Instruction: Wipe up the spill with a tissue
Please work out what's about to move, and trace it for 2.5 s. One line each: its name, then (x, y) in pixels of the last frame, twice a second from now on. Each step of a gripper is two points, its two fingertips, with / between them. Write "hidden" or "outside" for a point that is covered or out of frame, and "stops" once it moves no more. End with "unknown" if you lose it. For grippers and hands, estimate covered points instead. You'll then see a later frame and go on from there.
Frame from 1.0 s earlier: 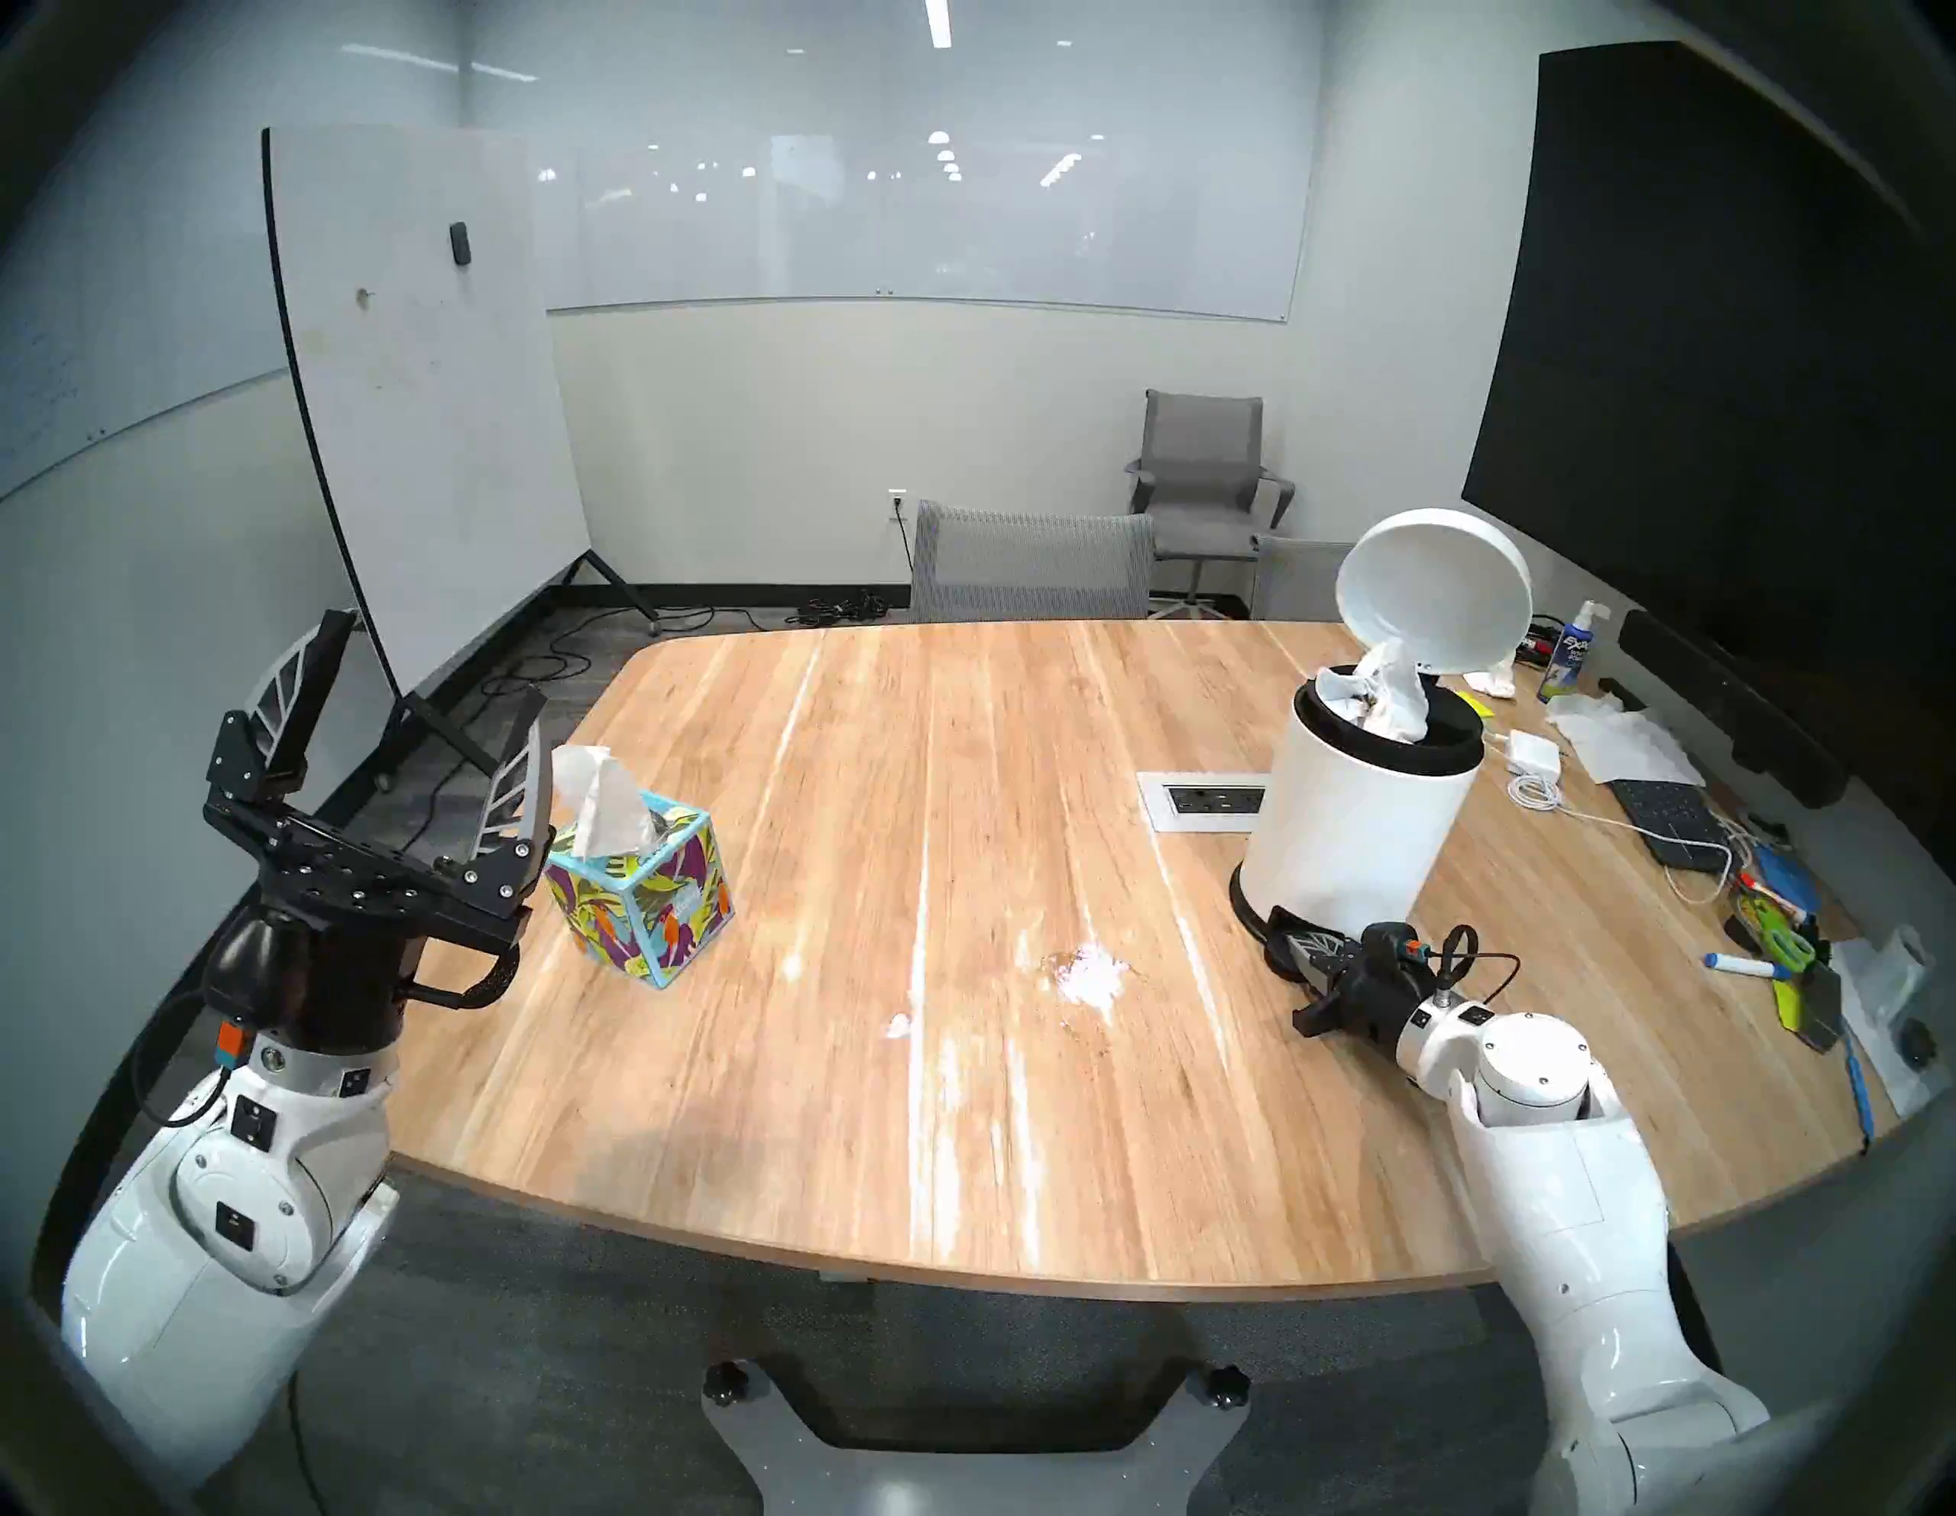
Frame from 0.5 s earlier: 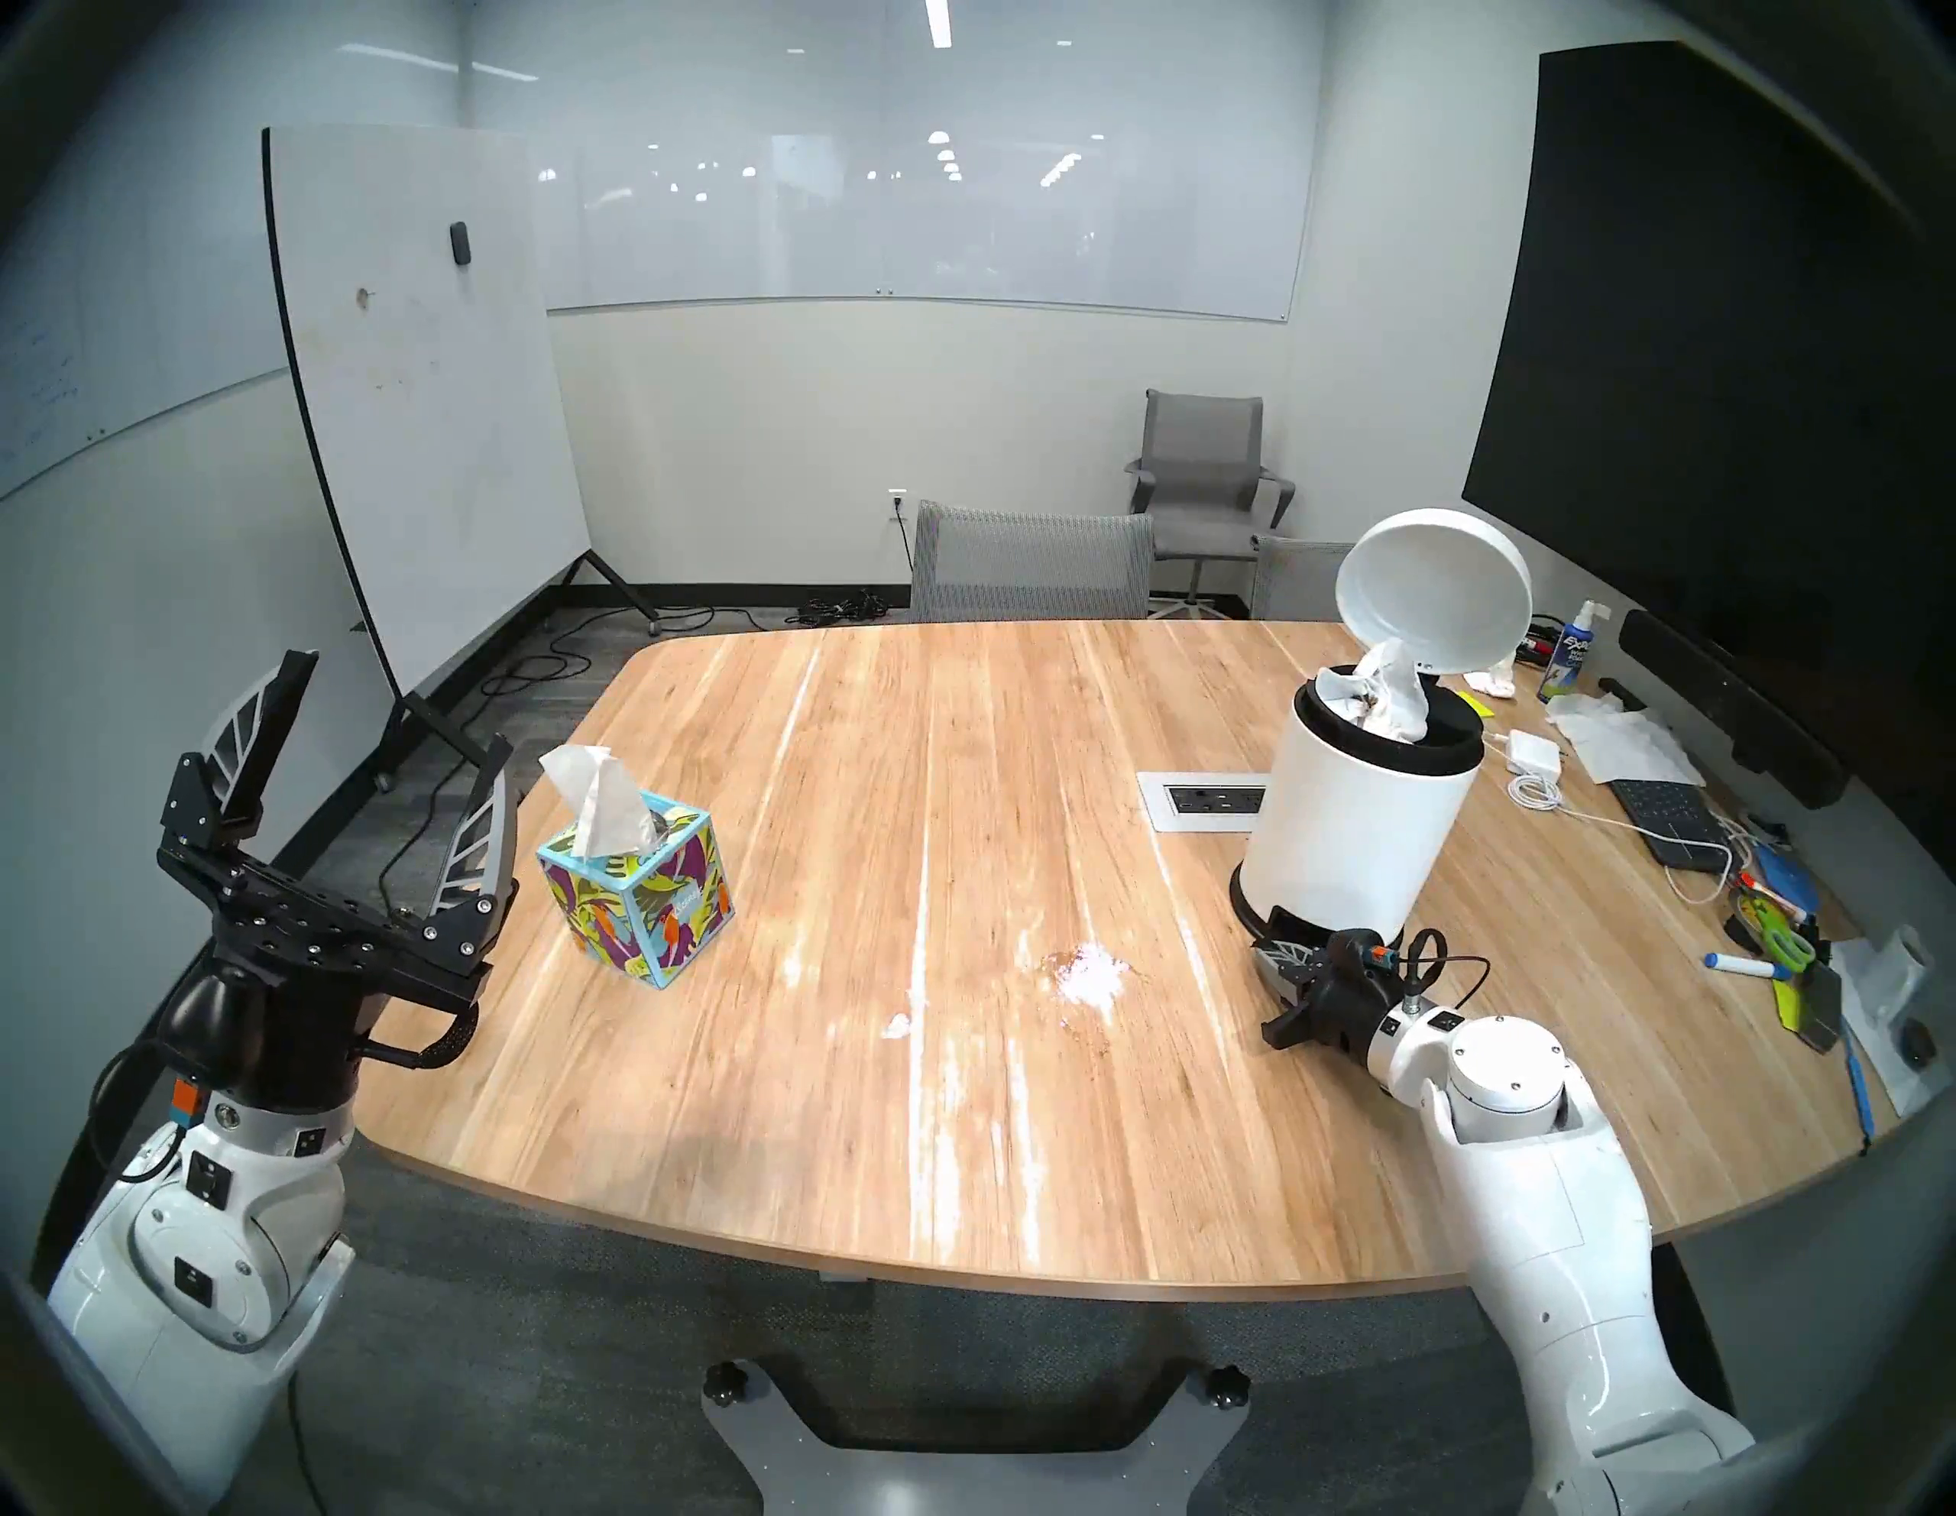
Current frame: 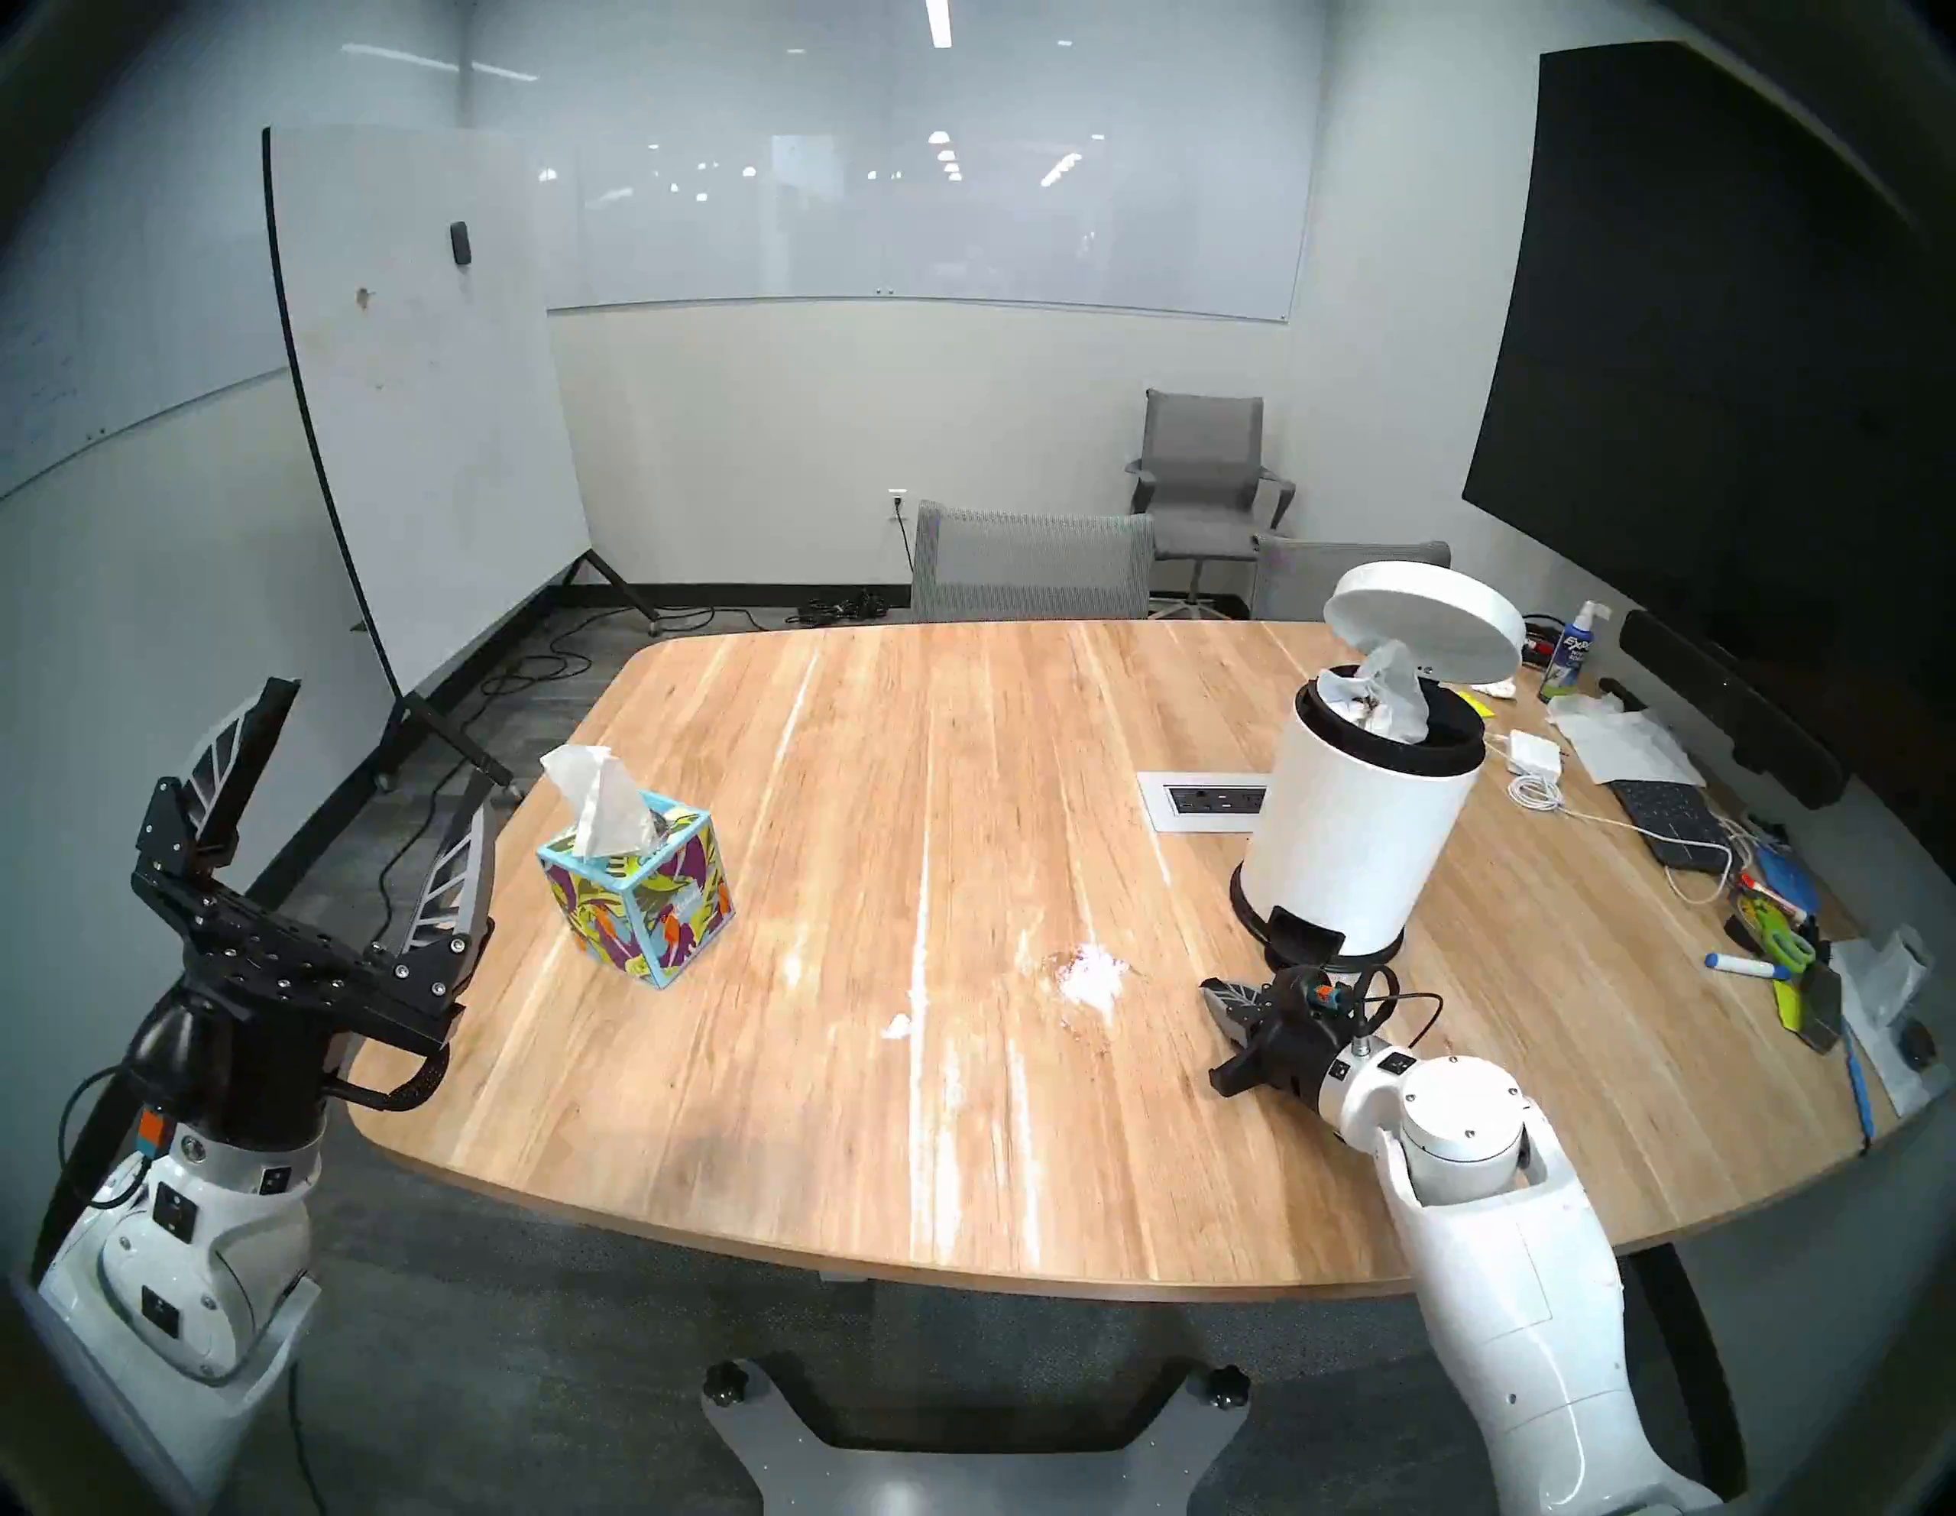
white trash can lid: (1424, 620) (1421, 631) (1418, 642) (1411, 661) (1403, 682) (1394, 706)
robot's right gripper: (1205, 984)/(1202, 986) (1230, 940)/(1228, 941) (1218, 913)/(1215, 915) (1206, 895)/(1203, 897) (1230, 899)/(1227, 900) (1236, 898)/(1229, 902)

